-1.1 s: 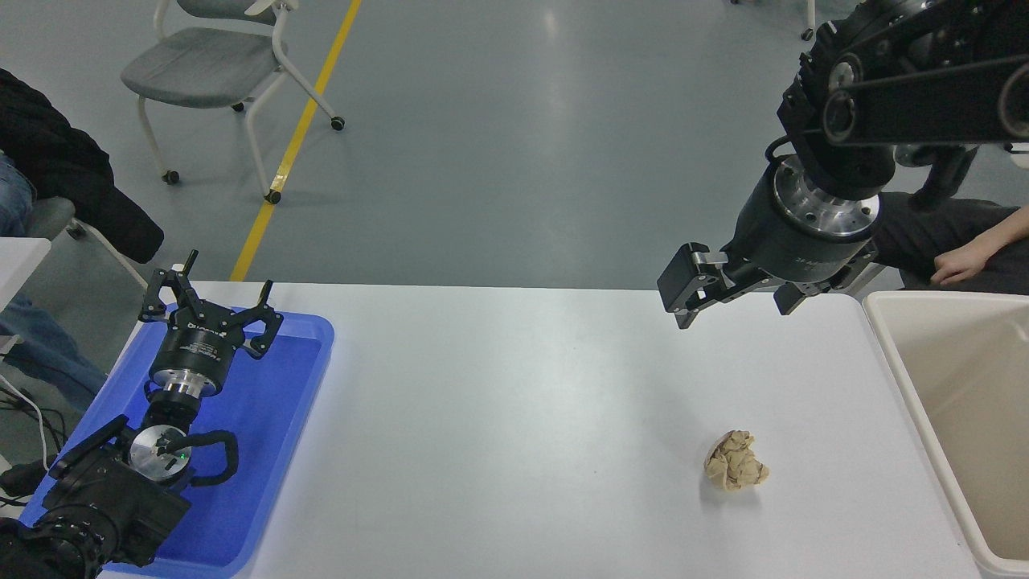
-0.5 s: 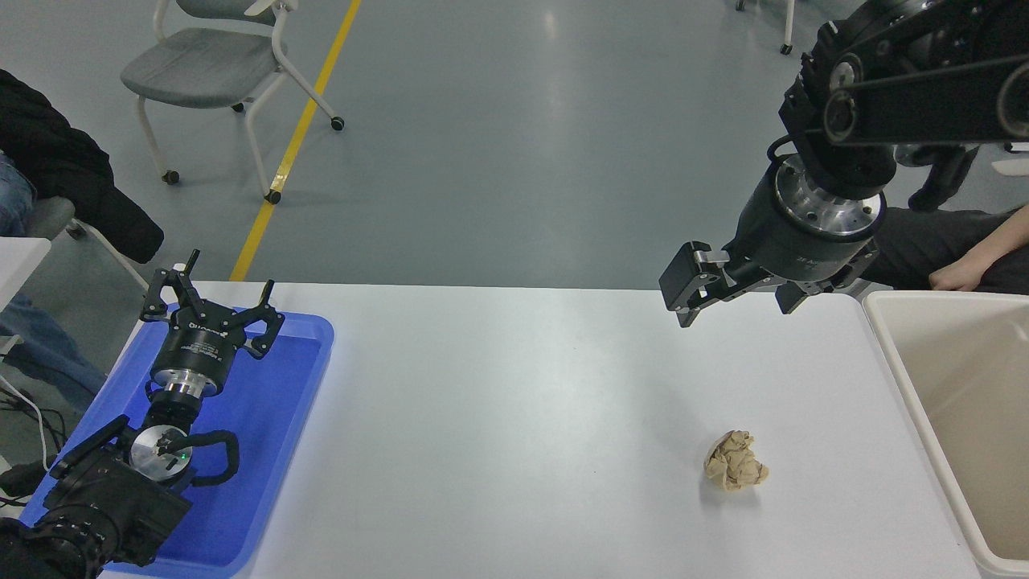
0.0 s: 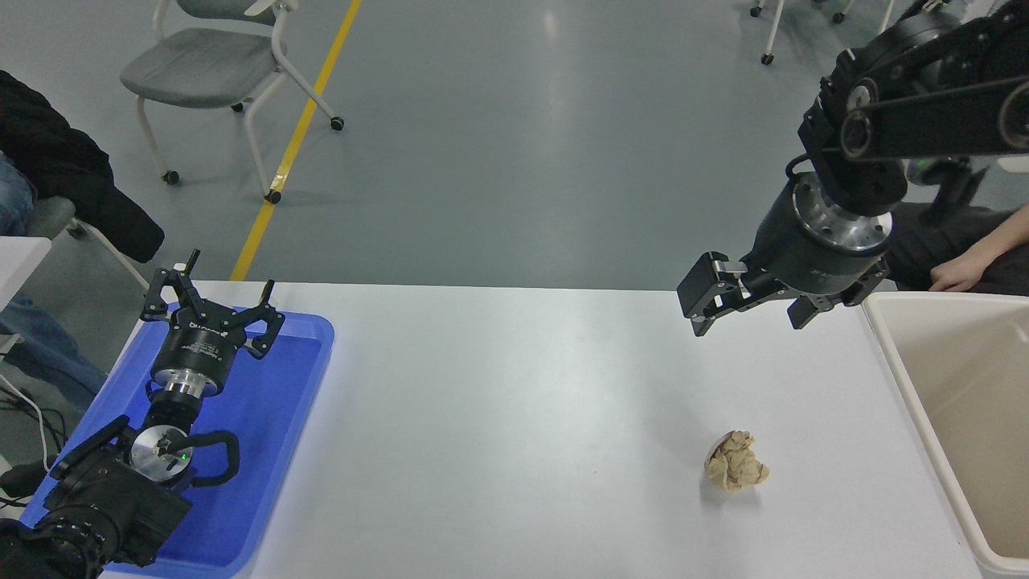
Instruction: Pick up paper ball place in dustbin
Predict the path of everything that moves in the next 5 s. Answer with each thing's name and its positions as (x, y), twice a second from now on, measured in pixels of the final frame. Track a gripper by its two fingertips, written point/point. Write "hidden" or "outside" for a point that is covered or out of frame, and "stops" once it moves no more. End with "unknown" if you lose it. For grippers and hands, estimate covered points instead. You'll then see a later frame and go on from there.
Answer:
crumpled brown paper ball: (736, 463) (736, 463) (736, 463) (736, 463) (736, 463) (737, 463) (744, 445) (803, 365) (850, 310) (915, 299) hidden
robot's right gripper: (705, 325)/(794, 319) (736, 365)/(813, 362) (727, 409)/(793, 408) (711, 433)/(773, 434) (703, 449)/(764, 451) (717, 460)/(741, 461) (741, 445)/(741, 445) (798, 368)/(798, 368) (848, 303)/(848, 303) (930, 286)/(930, 286) outside

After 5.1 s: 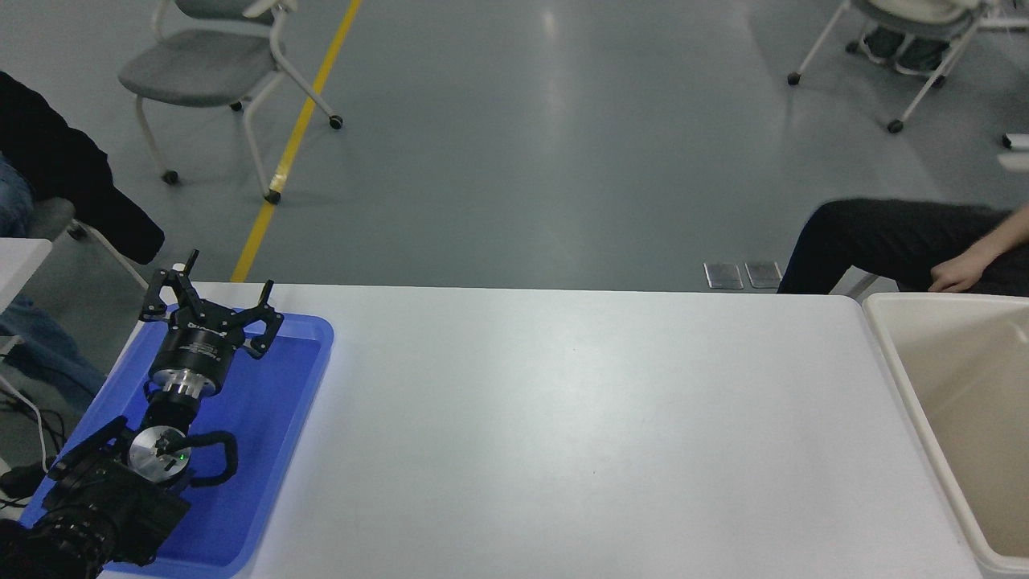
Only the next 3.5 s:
robot's right gripper: outside outside outside (985, 391)/outside (961, 375)/(1016, 425) (921, 300)/(947, 357) (811, 216)/(786, 274) (741, 197)/(697, 251)

